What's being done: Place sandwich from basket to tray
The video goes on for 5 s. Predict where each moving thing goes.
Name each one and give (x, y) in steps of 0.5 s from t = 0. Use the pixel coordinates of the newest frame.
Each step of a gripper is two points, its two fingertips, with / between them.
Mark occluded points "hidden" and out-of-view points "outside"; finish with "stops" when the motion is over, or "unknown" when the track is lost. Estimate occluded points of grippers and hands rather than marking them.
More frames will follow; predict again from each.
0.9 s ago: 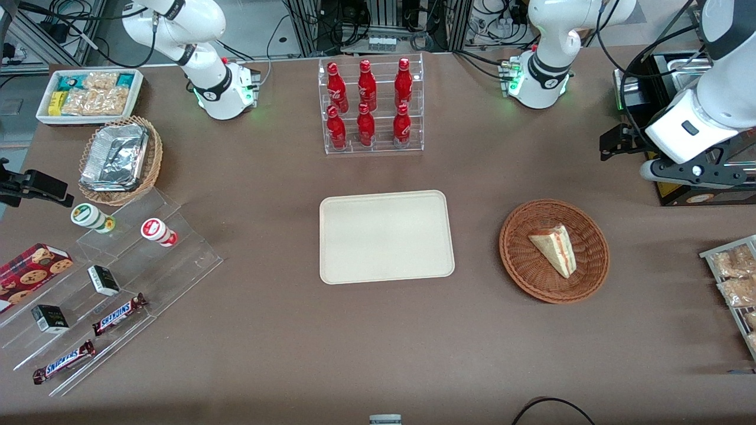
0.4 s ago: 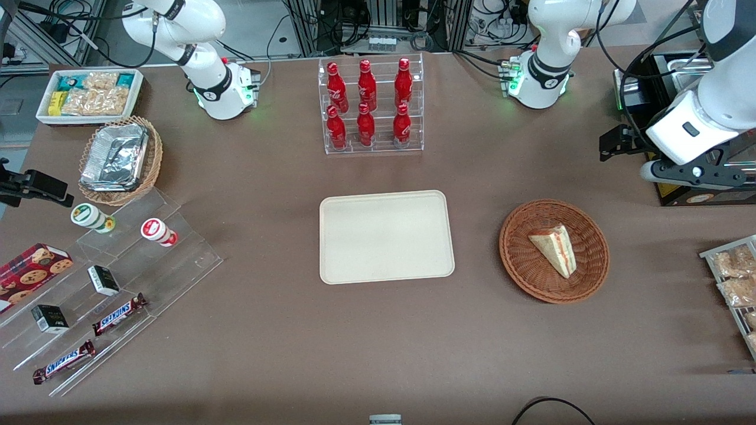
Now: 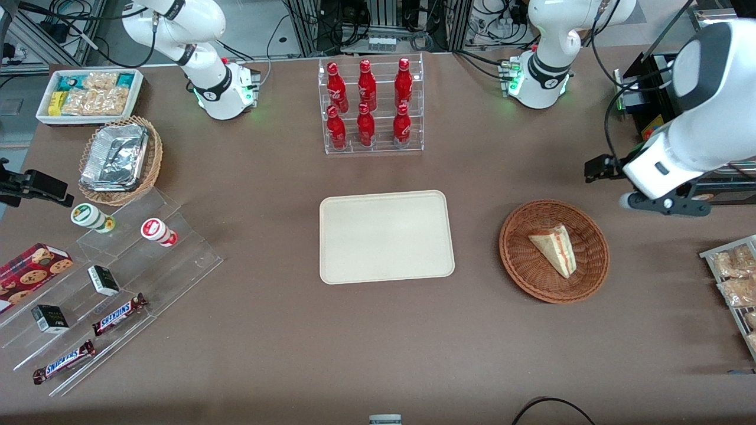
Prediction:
triangular sandwich: (555, 249) (555, 249) (555, 249) (555, 249) (555, 249) (555, 249) (555, 249) (548, 241) (488, 235) (446, 236) (408, 238)
gripper: (589, 180)/(632, 184) (569, 210)/(606, 212) (561, 229)/(592, 219) (556, 248)/(574, 224) (548, 249)/(566, 225) (545, 251)/(564, 229) (547, 246)/(555, 236) (550, 232)/(556, 228) (486, 217)/(492, 215) (421, 224)/(428, 222) (386, 225)/(391, 223)

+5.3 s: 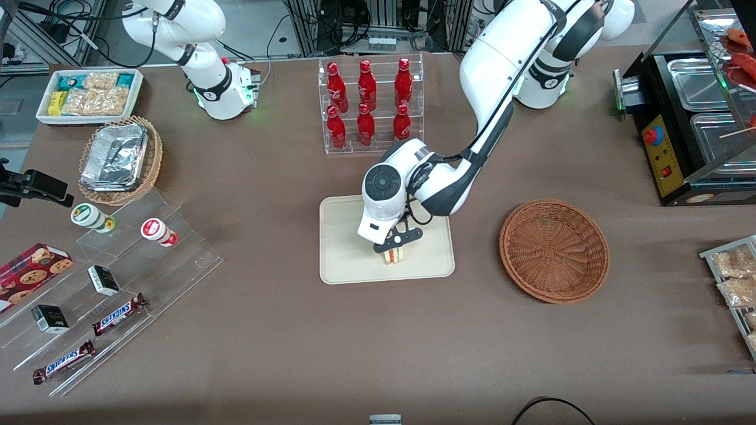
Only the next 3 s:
gripper: (385, 227)/(391, 225) (377, 231)/(395, 225) (371, 223)/(403, 210) (401, 214)/(438, 205) (469, 220)/(509, 211) (527, 192)/(572, 194) (574, 165)/(621, 173)

